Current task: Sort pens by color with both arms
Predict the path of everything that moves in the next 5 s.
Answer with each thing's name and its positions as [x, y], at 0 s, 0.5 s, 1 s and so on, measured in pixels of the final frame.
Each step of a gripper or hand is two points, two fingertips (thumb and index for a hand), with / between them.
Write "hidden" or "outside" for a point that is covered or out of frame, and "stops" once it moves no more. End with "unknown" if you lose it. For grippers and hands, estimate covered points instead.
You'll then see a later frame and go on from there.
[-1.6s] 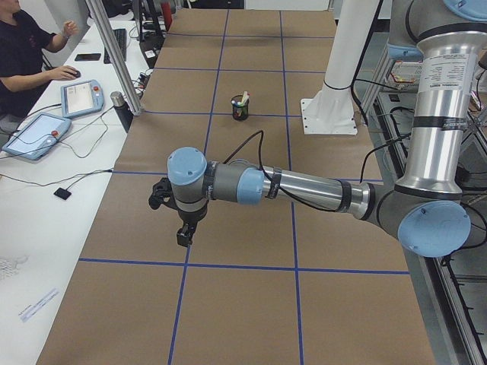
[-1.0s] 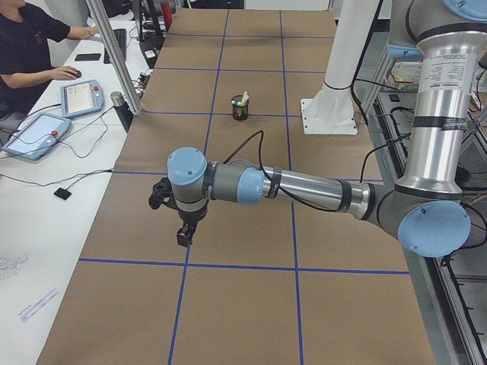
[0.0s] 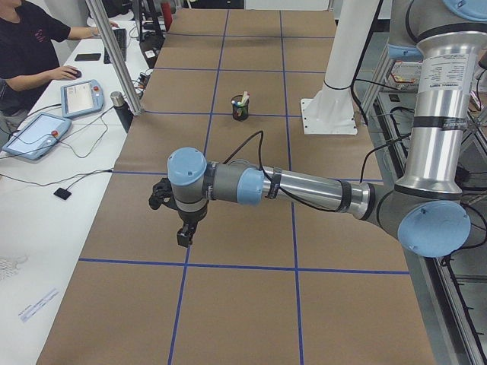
robot's right gripper: [229, 7]/[226, 2] [220, 16]/[217, 11] [211, 32]/[208, 26] [212, 47]/[207, 41] [221, 71]/[214, 64] [229, 86]/[222, 78] [226, 94]/[219, 85] [227, 96]/[217, 89] [231, 96]/[220, 90] [235, 101]/[223, 95] [234, 101]/[224, 96]

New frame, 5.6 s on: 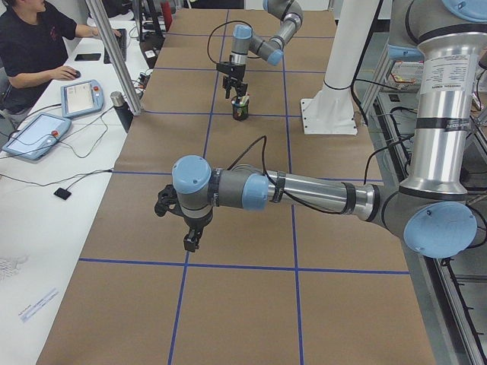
blue pen: [240, 109] [240, 109] [240, 109] [240, 109] [241, 109] [241, 109] [241, 109] [241, 109] [241, 108] [241, 107] [238, 98]
robot's right gripper: [237, 104]/[227, 99] [237, 105]/[228, 101] [236, 106]/[229, 102] [236, 106]/[229, 102] [236, 106]/[230, 103] [236, 106]/[230, 103] [235, 107]/[230, 104] [234, 107]/[230, 105] [234, 107]/[231, 106] [233, 105]/[231, 104] [228, 96]/[226, 95]

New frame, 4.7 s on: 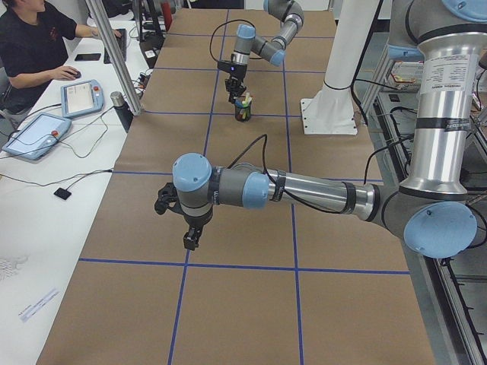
blue pen: [240, 106] [236, 94] [230, 83] [226, 79] hidden hidden [228, 91] [228, 94] stops
hand on the left: [74, 71]/[80, 73] [74, 71]/[80, 73] [74, 71]/[80, 73] [78, 67]/[85, 69] [88, 60]/[95, 61] [98, 53]/[106, 53] [100, 54]/[108, 56] [88, 59]/[95, 61] [74, 65]/[80, 67] [72, 66]/[78, 68] [95, 57]/[103, 60]
robot's left gripper: [195, 245]/[206, 219] [195, 243]/[206, 218] [194, 241]/[204, 215] [193, 237]/[203, 211] [185, 207]/[192, 182] [194, 135]/[193, 115] [208, 113]/[205, 95] [218, 104]/[214, 87] [227, 99]/[223, 84] [242, 100]/[236, 87] [249, 95]/[240, 85]
robot's right gripper: [232, 103]/[230, 102] [227, 93]/[225, 92] [221, 82]/[220, 81] [212, 78]/[212, 77] [210, 82]/[210, 80] [211, 85]/[212, 84] [217, 91]/[217, 90] [219, 94]/[219, 92] [209, 86]/[210, 79] [200, 69]/[199, 62] [199, 67]/[199, 61]

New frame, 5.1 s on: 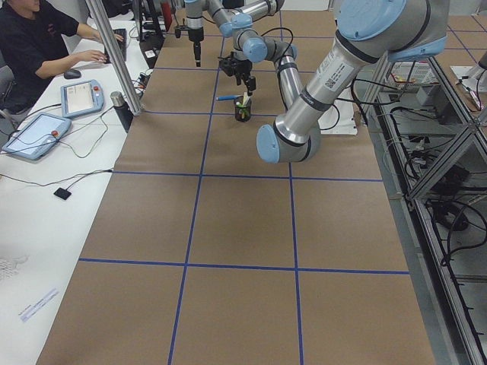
hand on the left: [99, 56]/[107, 59] [100, 53]/[108, 55] [78, 64]/[85, 65] [73, 69]/[79, 71] [76, 68]/[83, 71] [86, 62]/[93, 64] [95, 55]/[103, 57] [95, 55]/[103, 57] [87, 61]/[94, 63] [78, 67]/[85, 69] [77, 69]/[83, 71]
hand on the right: [110, 40]/[123, 39] [110, 41]/[123, 40] [107, 45]/[121, 42] [105, 46]/[117, 43] stops
robot's left gripper: [249, 96]/[240, 86] [244, 99]/[238, 89] [245, 101]/[243, 91] [249, 99]/[245, 89] [251, 100]/[246, 91] [250, 100]/[246, 92] [250, 102]/[247, 94] [250, 101]/[247, 96] stops

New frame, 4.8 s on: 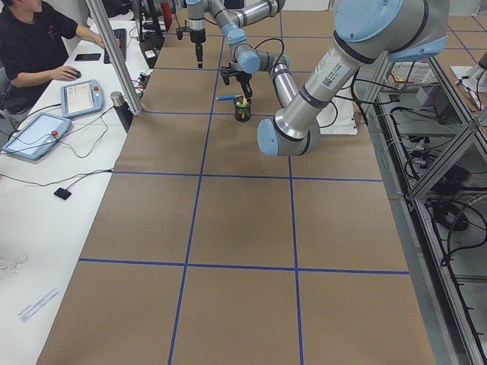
white marker with red cap: [244, 106] [243, 102] [242, 97] [241, 93] [226, 89] [210, 85] [207, 89] [214, 93] [224, 97] [231, 101] [231, 103]
hand on the left: [73, 71]/[79, 73] [82, 66]/[89, 69] [91, 61]/[99, 64] [100, 57]/[109, 60] [101, 56]/[110, 59] [101, 56]/[110, 59] [77, 64]/[84, 66] [72, 67]/[78, 69] stops
robot's left gripper: [249, 102]/[248, 99] [249, 101]/[248, 99] [250, 96]/[250, 94] [249, 85]/[248, 83] [234, 76]/[233, 73] [215, 79]/[215, 77] [213, 83]/[212, 81] [216, 89]/[215, 87] [217, 90]/[217, 85] [215, 86]/[214, 77] [210, 93]/[210, 84]
robot's right gripper: [201, 69]/[200, 62] [201, 69]/[200, 62] [201, 69]/[200, 62] [201, 69]/[200, 62] [201, 68]/[200, 62] [203, 63]/[202, 57] [203, 58]/[203, 53] [203, 58]/[203, 54] [203, 59]/[203, 54] [202, 60]/[201, 55] [199, 70]/[200, 64]

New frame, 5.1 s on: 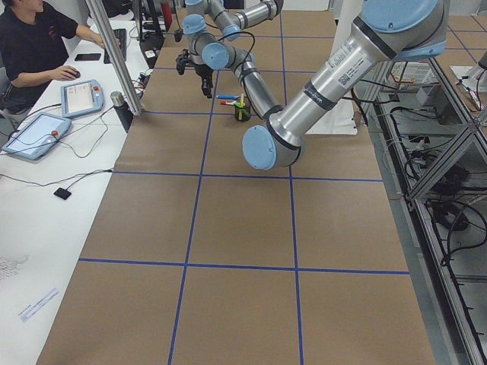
hand on the right: [103, 48]/[118, 43] [103, 48]/[118, 43] [103, 48]/[118, 43] [103, 48]/[118, 43] [103, 48]/[118, 43] [103, 48]/[118, 43] [106, 44]/[119, 40] [110, 39]/[121, 34] [114, 34]/[122, 29] stops
robot's left gripper: [210, 96]/[211, 87] [213, 114]/[215, 103] [214, 121]/[217, 111] stops
robot's right gripper: [199, 72]/[200, 66] [203, 84]/[204, 77] [211, 90]/[206, 83] [219, 96]/[211, 88] [232, 103]/[223, 95] [236, 107]/[228, 100] [236, 108]/[228, 101] [235, 108]/[229, 102] [234, 108]/[230, 104] stops

